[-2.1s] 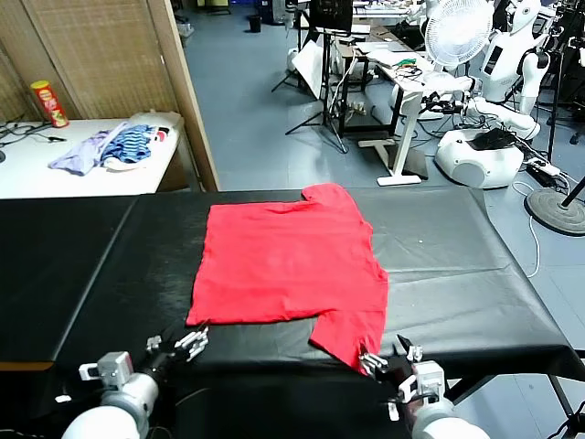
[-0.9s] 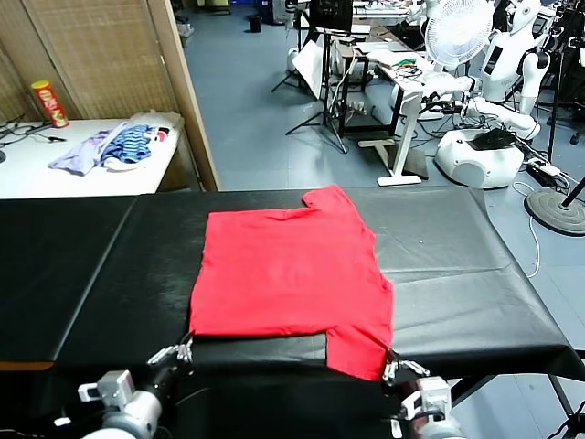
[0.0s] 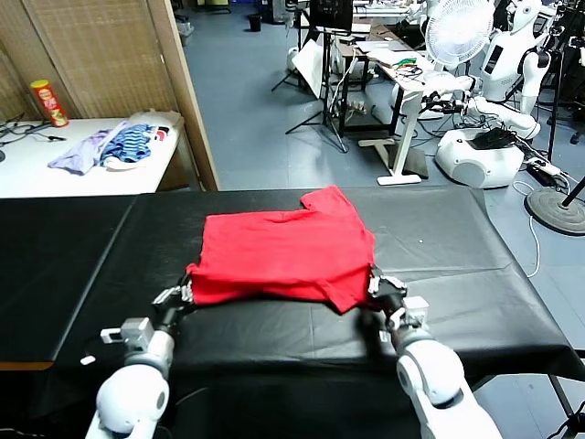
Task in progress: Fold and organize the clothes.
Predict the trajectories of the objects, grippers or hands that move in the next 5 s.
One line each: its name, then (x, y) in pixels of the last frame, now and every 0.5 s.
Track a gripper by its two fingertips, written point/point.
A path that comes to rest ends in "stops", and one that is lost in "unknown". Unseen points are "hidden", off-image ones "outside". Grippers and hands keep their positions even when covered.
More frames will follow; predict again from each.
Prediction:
red t-shirt: (290, 252) (288, 248) (289, 249) (290, 252) (287, 266) (282, 280) stops
robot's left gripper: (190, 276)/(193, 275) (191, 282)/(198, 282) (180, 296)/(212, 293) (198, 302)/(205, 301) (184, 314)/(187, 314) (176, 354)/(187, 355) (152, 332)/(191, 334) (170, 254)/(201, 251) (179, 248)/(207, 244) (195, 248)/(199, 247) (189, 232)/(191, 232)
robot's right gripper: (368, 255)/(365, 255) (380, 262)/(360, 267) (387, 283)/(359, 290) (379, 285)/(376, 285) (381, 309)/(377, 309) (388, 330)/(365, 337) (403, 262)/(369, 268) (370, 210)/(341, 215) (349, 216)/(324, 219) (334, 218)/(330, 218) (342, 208)/(340, 209)

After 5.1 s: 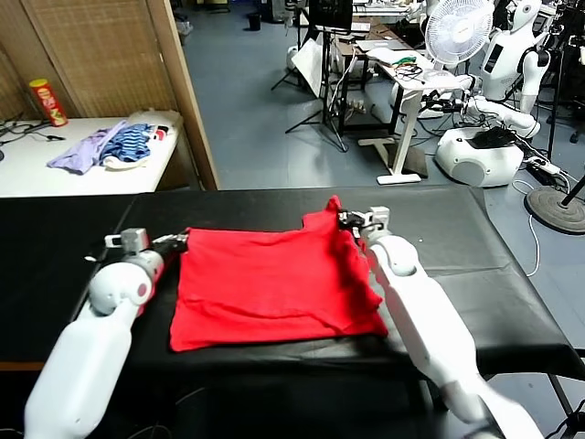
red t-shirt: (279, 283) (276, 291) (276, 302) (277, 307) (277, 307) (276, 307) (269, 299) (269, 297) (269, 296) (270, 291) (274, 290)
robot's left gripper: (187, 232)/(189, 232) (167, 257)/(170, 257) (163, 291)/(166, 291) (156, 309)/(184, 312) (165, 290)/(198, 286) (182, 294)/(189, 293) (178, 277)/(181, 276) (176, 276)/(179, 276) (178, 277)/(181, 277) (176, 273)/(179, 273) (165, 273)/(190, 271)
robot's right gripper: (348, 213)/(346, 213) (368, 246)/(365, 247) (371, 281)/(369, 281) (399, 269)/(367, 274) (377, 254)/(346, 259) (364, 259)/(350, 261) (367, 258)/(364, 258) (362, 259)/(338, 260) (355, 261)/(339, 261) (362, 251)/(359, 251) (390, 255)/(361, 256)

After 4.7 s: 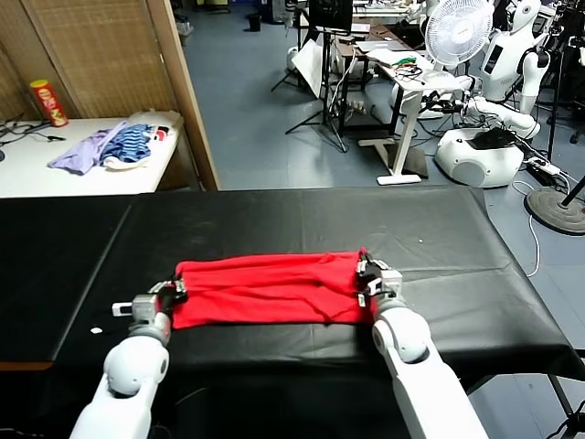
red t-shirt: (272, 289) (275, 291) (275, 291) (266, 291) (214, 291) (232, 288) (250, 289) stops
robot's left gripper: (179, 273)/(183, 273) (161, 281)/(194, 275) (182, 297)/(208, 293) (190, 295)/(193, 295) (118, 278)/(122, 279) (207, 277)/(210, 278) (263, 277)/(266, 277) (284, 269)/(314, 275) (209, 270)/(244, 275) (196, 276)/(229, 277) (194, 284)/(218, 272)
robot's right gripper: (368, 252)/(361, 252) (395, 256)/(361, 258) (394, 256)/(360, 259) (393, 257)/(358, 260) (394, 257)/(358, 259) (411, 264)/(375, 265) (409, 265)/(373, 266) (374, 261)/(341, 266) (303, 254)/(272, 266) (327, 257)/(297, 272) (343, 257)/(309, 266)

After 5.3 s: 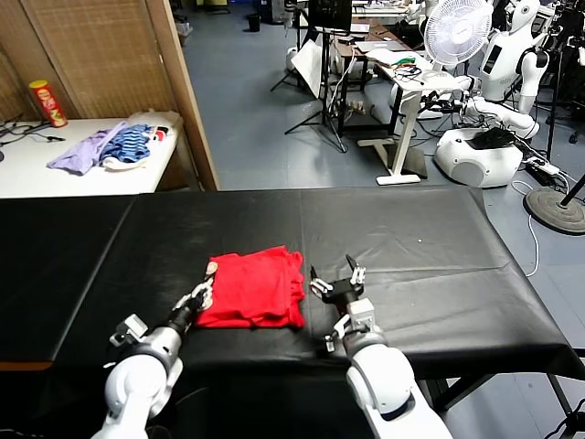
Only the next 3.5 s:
red t-shirt: (251, 289) (251, 289) (189, 276) (177, 269) (226, 277) (243, 280) (251, 277) (257, 275)
robot's left gripper: (202, 287)/(217, 274) (209, 283)/(211, 282) (151, 262)/(154, 263) (158, 248)/(162, 249) (276, 262)/(284, 263) (265, 247)/(298, 256) (220, 255)/(254, 261) (196, 281)/(231, 285)
robot's right gripper: (344, 258)/(310, 267) (353, 259)/(318, 267) (370, 263)/(335, 271) (367, 269)/(332, 277) (359, 280)/(325, 288) (319, 287)/(288, 292) (297, 278)/(292, 279) (334, 262)/(312, 267)

